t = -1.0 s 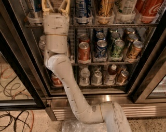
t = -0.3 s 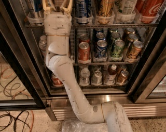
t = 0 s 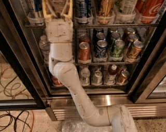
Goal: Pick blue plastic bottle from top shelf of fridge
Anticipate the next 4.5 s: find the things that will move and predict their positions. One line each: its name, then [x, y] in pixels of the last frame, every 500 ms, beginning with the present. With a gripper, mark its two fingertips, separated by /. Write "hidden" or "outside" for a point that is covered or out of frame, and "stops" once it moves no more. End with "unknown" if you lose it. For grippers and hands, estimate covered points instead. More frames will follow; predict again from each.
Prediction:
clear plastic bottle with blue label: [58, 7] [57, 9] [57, 10] [57, 9] [57, 8] [56, 7] [56, 5] [56, 5] [58, 5] [60, 10]
robot gripper with yellow fingers: outside [44, 0]/[68, 0] [44, 1]/[69, 0] [44, 0]/[69, 0] [44, 0]/[68, 0] outside outside outside outside [49, 8]/[72, 3]

